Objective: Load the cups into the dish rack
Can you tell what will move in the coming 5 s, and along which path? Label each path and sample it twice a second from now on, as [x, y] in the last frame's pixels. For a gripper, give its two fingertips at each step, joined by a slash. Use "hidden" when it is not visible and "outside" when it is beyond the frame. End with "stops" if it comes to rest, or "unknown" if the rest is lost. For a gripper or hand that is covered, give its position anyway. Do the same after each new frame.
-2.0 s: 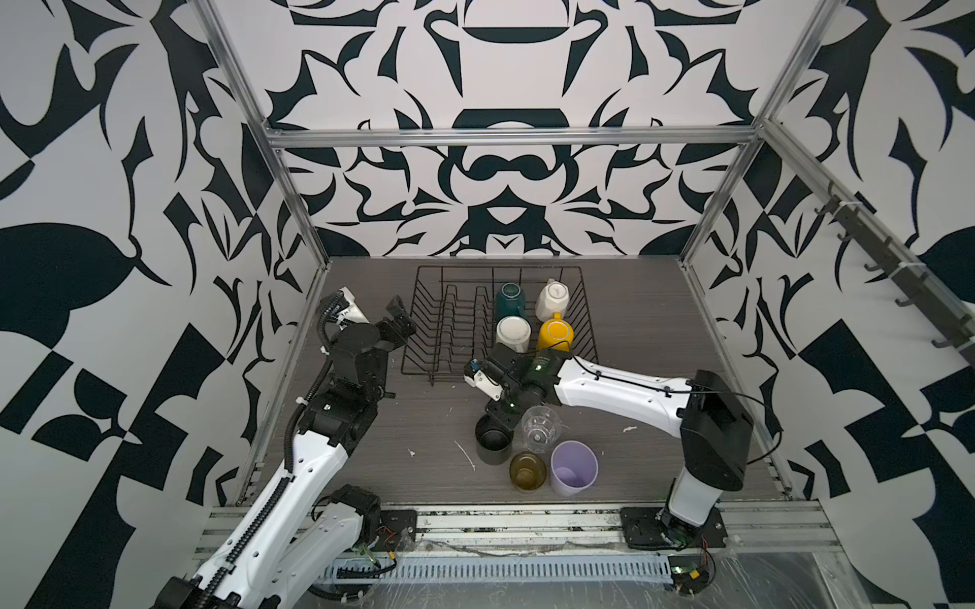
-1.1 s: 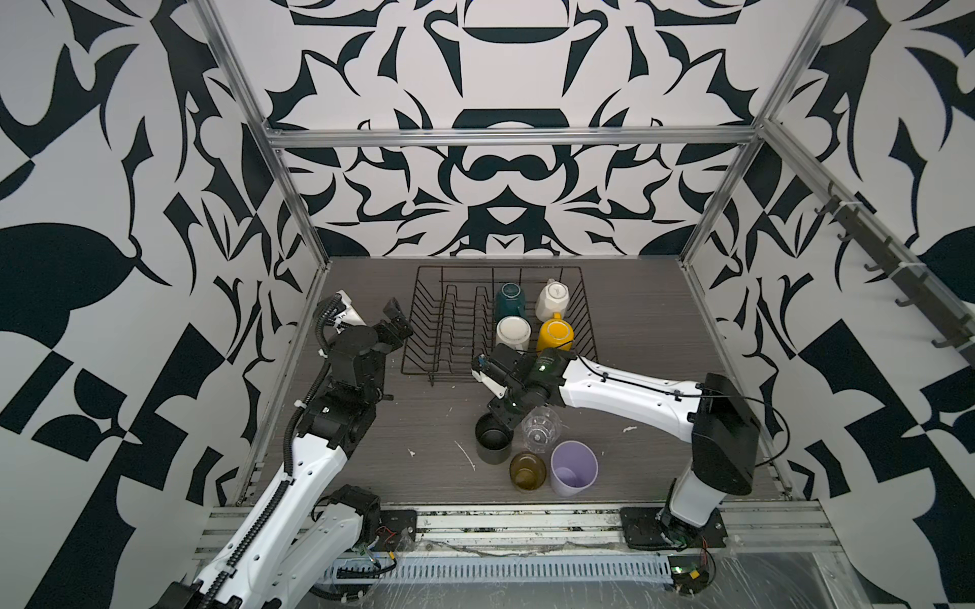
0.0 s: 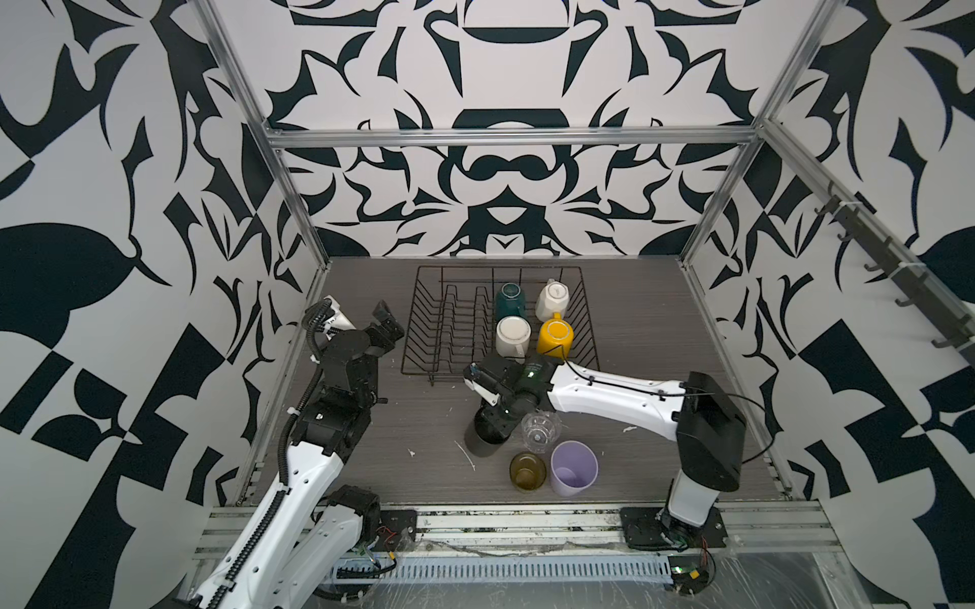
black mug: [489, 431] [512, 343] [513, 336] [515, 330] [511, 333] [502, 338] [491, 339] [487, 339] stops
left gripper: [382, 301]/[402, 335] [392, 298]/[404, 333] [419, 303]/[428, 334] [447, 308]/[452, 335] [459, 313]/[463, 341] [473, 318]/[477, 348] [486, 320]/[492, 353] stops
right gripper: [492, 425]/[501, 429] [527, 338]/[529, 349] [530, 332]/[531, 342] [533, 326]/[533, 336] [530, 326]/[530, 337] [521, 326]/[521, 337] [511, 324]/[511, 334] [506, 323]/[506, 333] [506, 323]/[506, 333] stops

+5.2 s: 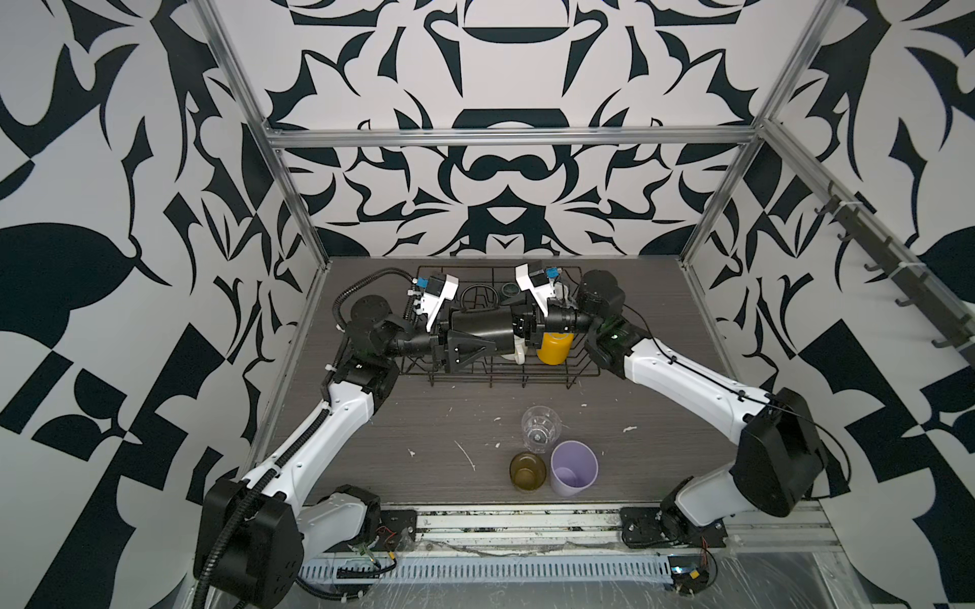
black mug: [481, 333] [481, 335] [479, 335] [476, 324] [466, 294] [458, 279] [450, 276] [446, 282] [445, 292] [445, 297] [445, 301]
left gripper: [489, 320]/[494, 349] [487, 321]/[492, 351] [485, 322]/[491, 353] [481, 312]/[489, 341] [466, 283]/[476, 306] [457, 268]/[464, 289] [451, 265]/[456, 285] [448, 272]/[452, 292] [448, 281]/[451, 301] [449, 286]/[451, 306] [449, 290]/[451, 310]
right gripper: [501, 315]/[501, 327] [498, 309]/[500, 325] [495, 301]/[499, 322] [502, 299]/[506, 316] [524, 303]/[533, 321] [538, 310]/[550, 330] [544, 316]/[557, 337] [545, 319]/[558, 340] stops

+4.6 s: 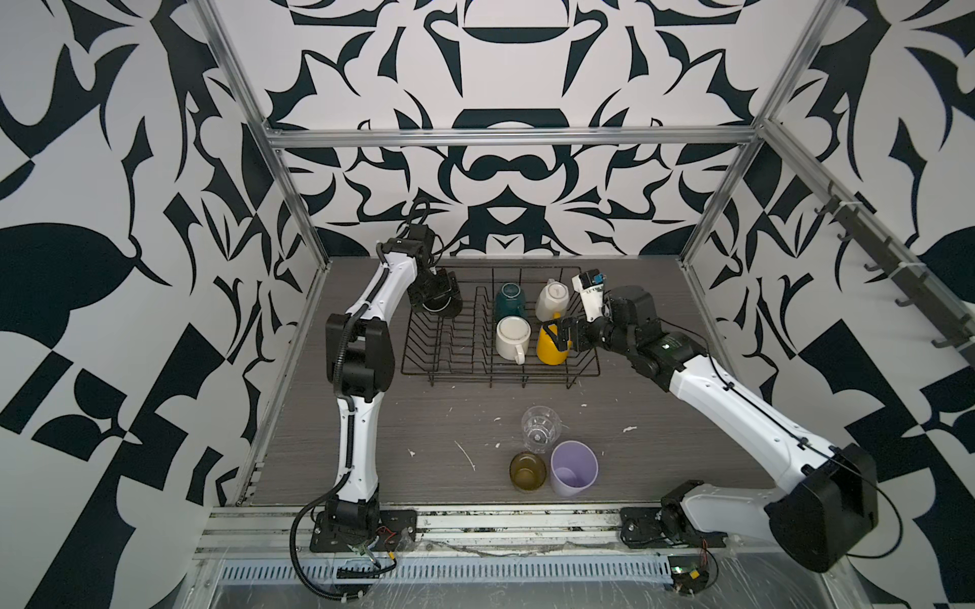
lavender plastic cup: [573, 467] [573, 467] [573, 467] [573, 467] [573, 467] [573, 467] [573, 466] [579, 447] [592, 409] [577, 340] [533, 297]
left gripper: [449, 288]/[451, 308] [449, 291]/[451, 311] [454, 291]/[455, 314] [450, 266]/[454, 289] [436, 256]/[443, 281] [422, 265]/[430, 292] [418, 268]/[428, 295] [418, 271]/[429, 298] [421, 277]/[432, 306] [430, 292]/[443, 324] [448, 301]/[460, 335]
right gripper: [542, 324]/[556, 346] [541, 324]/[556, 346] [538, 326]/[554, 347] [547, 337]/[561, 357] [556, 379]/[570, 397] [573, 433]/[587, 449] [582, 453]/[594, 466] [591, 441]/[599, 452] [609, 413]/[614, 423] [600, 338]/[603, 355] [556, 294]/[564, 304]

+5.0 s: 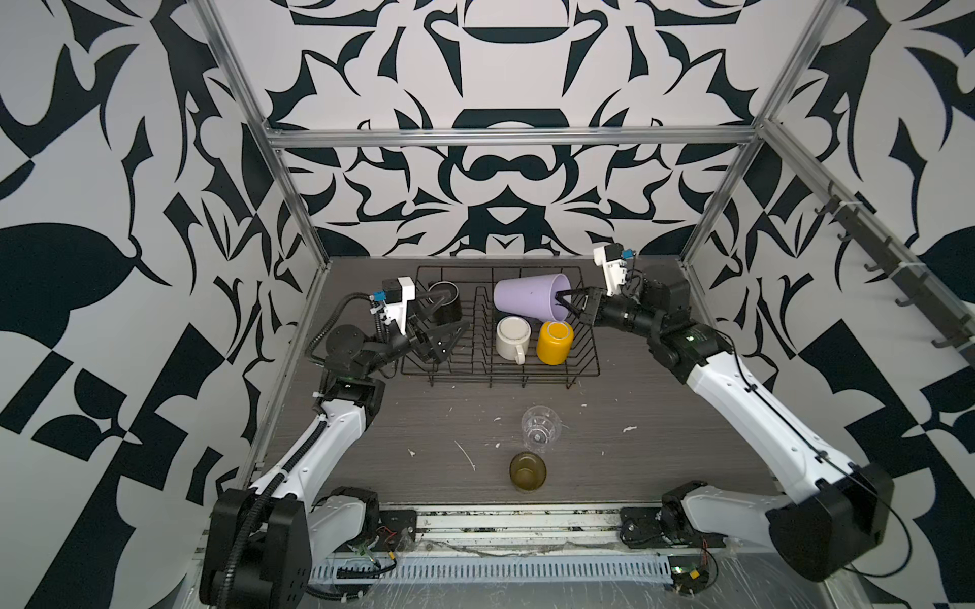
lavender plastic cup: [533, 297] [513, 298] [495, 315] [481, 317] [475, 320] [471, 323] [468, 324] [463, 306] [456, 283] [452, 267] [458, 278]
left gripper: [448, 301]/[460, 335] [459, 306]/[469, 346] [460, 306]/[471, 349] [462, 309]/[474, 352] [462, 309]/[474, 353] [462, 309]/[474, 352] [462, 310]/[473, 348] [460, 299]/[468, 328] [457, 284]/[463, 304] [456, 272]/[459, 285] [456, 270]/[459, 285]
right gripper: [556, 294]/[564, 304] [545, 289]/[547, 301] [527, 302]/[530, 312] [513, 303]/[516, 314] [507, 306]/[510, 317] [503, 309]/[506, 320] [500, 309]/[503, 321] [519, 305]/[526, 320] [543, 300]/[554, 318] [564, 296]/[579, 318] [574, 301]/[587, 324]

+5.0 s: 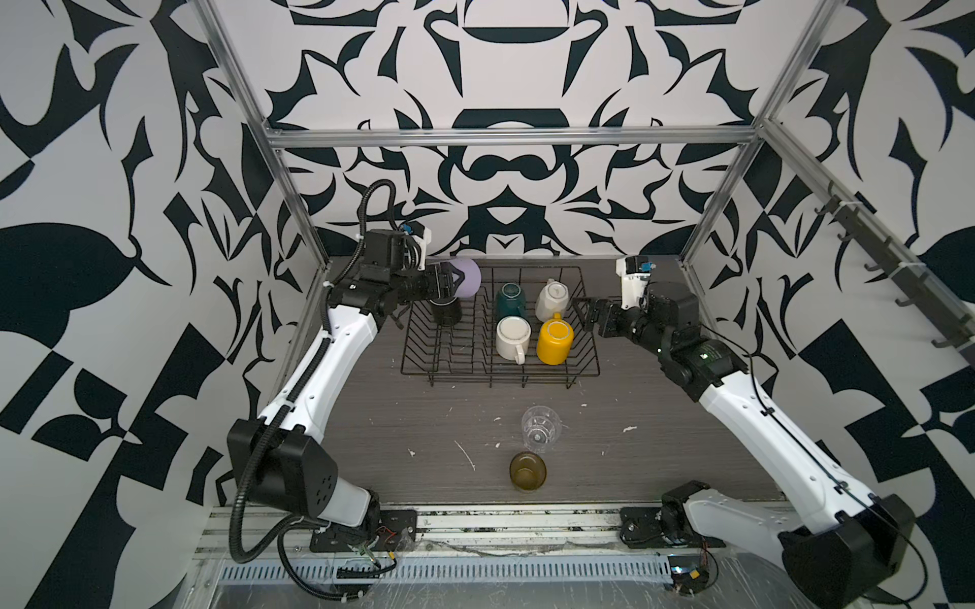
lavender plastic cup: [459, 279] [470, 287] [474, 295] [477, 299] stops
clear glass tumbler: [539, 428] [539, 428] [539, 428] [539, 428] [539, 428] [539, 428] [539, 428] [539, 428] [539, 428] [544, 426] [554, 404]
left gripper: [456, 269]/[459, 285] [474, 275]/[475, 293] [481, 283]/[480, 299] [484, 287]/[481, 304] [487, 290]/[483, 307] [495, 289]/[489, 310] [482, 286]/[479, 313] [464, 282]/[465, 316] [455, 280]/[458, 317] stops
right gripper: [574, 301]/[588, 324] [571, 312]/[585, 335] [570, 316]/[583, 338] [568, 318]/[583, 341] [568, 318]/[583, 341] [566, 320]/[581, 342] [560, 355]/[574, 375] [554, 396]/[568, 412] [549, 415]/[562, 431] [551, 419]/[560, 432] [563, 402]/[570, 414]

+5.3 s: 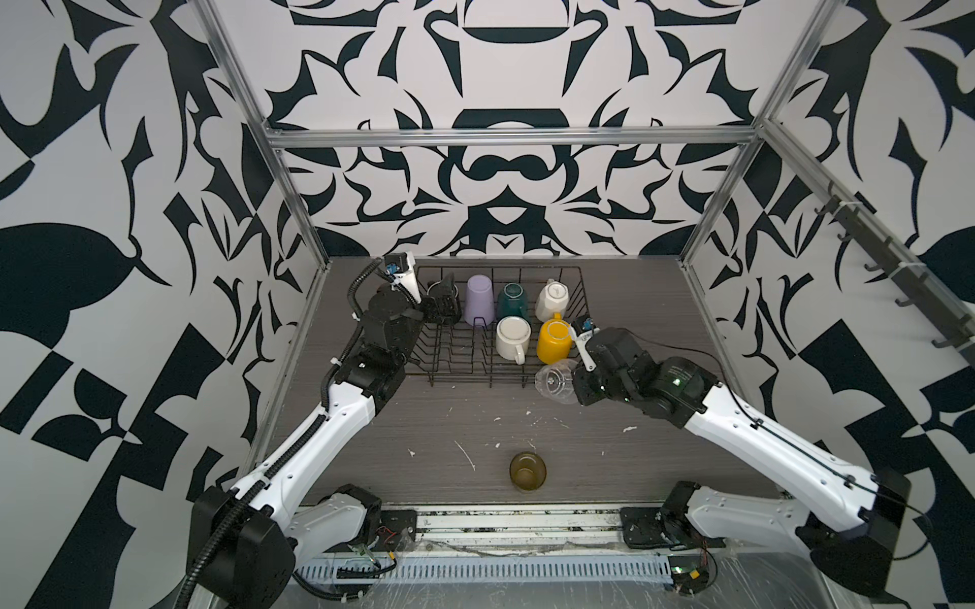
clear glass tumbler: [561, 381] [541, 334] [522, 310] [507, 319] [495, 326] [491, 326] [488, 326] [483, 323] [478, 319] [470, 314] [452, 301]
left gripper: [451, 282]/[459, 318] [467, 297]/[481, 332] [480, 308]/[496, 344] [485, 314]/[500, 350] [486, 316]/[500, 353] [487, 317]/[498, 351] [487, 318]/[496, 348] [482, 316]/[491, 343] [476, 313]/[486, 339] [468, 309]/[479, 332] [454, 300]/[466, 315]
right gripper: [574, 382]/[580, 394] [556, 333]/[563, 345] [542, 306]/[547, 319] [528, 312]/[531, 325] [515, 321]/[518, 331] [510, 321]/[513, 333] [507, 321]/[510, 335] [514, 318]/[520, 334] [524, 314]/[534, 332] [535, 311]/[548, 332] [550, 314]/[564, 338]

